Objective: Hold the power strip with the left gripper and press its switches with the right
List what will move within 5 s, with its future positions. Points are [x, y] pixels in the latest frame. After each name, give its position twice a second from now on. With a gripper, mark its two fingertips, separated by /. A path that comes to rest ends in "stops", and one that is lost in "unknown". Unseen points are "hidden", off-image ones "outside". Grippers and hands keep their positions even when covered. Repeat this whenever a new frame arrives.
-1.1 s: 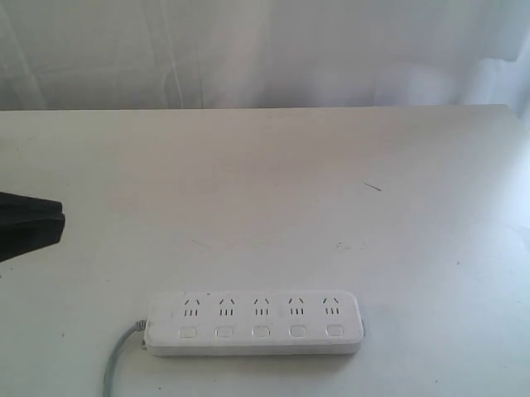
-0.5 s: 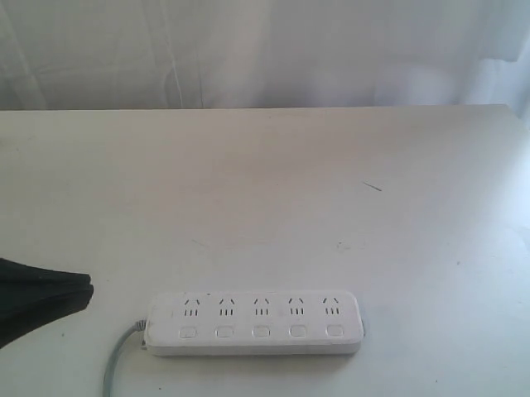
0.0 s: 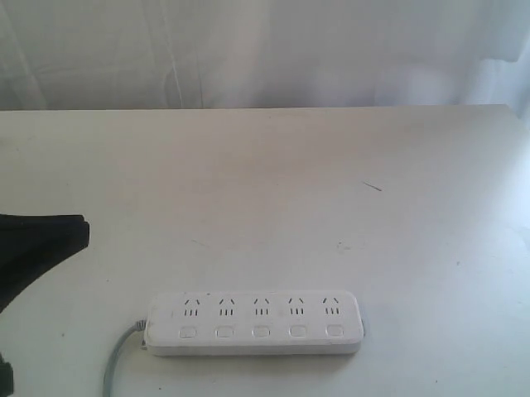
robot's left gripper: [6, 140]/[10, 143] outside outside outside outside outside outside outside outside stops

